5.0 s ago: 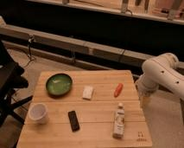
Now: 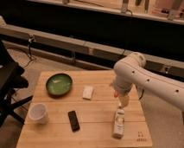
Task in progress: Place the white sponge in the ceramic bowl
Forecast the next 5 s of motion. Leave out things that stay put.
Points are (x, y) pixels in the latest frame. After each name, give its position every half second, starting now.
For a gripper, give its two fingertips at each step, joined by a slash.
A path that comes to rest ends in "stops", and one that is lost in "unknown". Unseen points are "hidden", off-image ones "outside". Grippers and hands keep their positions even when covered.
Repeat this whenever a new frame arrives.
robot's right gripper: (124, 106)/(113, 88) (120, 106)/(107, 88) (116, 106)/(103, 89) (112, 106)/(97, 89) (110, 106)/(94, 91) (108, 106)/(92, 92) (107, 106)/(90, 93) (105, 105)/(87, 93) (103, 105)/(84, 94) (101, 105)/(83, 95) (99, 105)/(81, 96)

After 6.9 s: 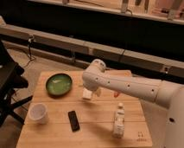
white sponge: (88, 92) (88, 92) (88, 92) (88, 92) (89, 94) (89, 95) (89, 93) (89, 91) (88, 88) (86, 86) (84, 84)
robot's right gripper: (98, 96)/(81, 87) (98, 95)/(82, 87) (98, 96)/(83, 88) (97, 98)/(83, 90) (96, 99)/(85, 93) (92, 97)/(88, 95) (92, 94)/(88, 92) (91, 93)/(87, 91) (91, 91)/(87, 89) (89, 89)/(85, 87) (86, 87)/(82, 85)

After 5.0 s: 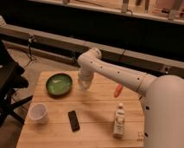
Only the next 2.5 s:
white sponge: (84, 84) (82, 83) (79, 82) (77, 81) (75, 80) (73, 79)
robot's right gripper: (86, 87)/(82, 85) (85, 86)/(80, 84) (83, 84)/(78, 82) (80, 83)/(76, 81) (78, 82)/(74, 80) (76, 81)/(72, 79)

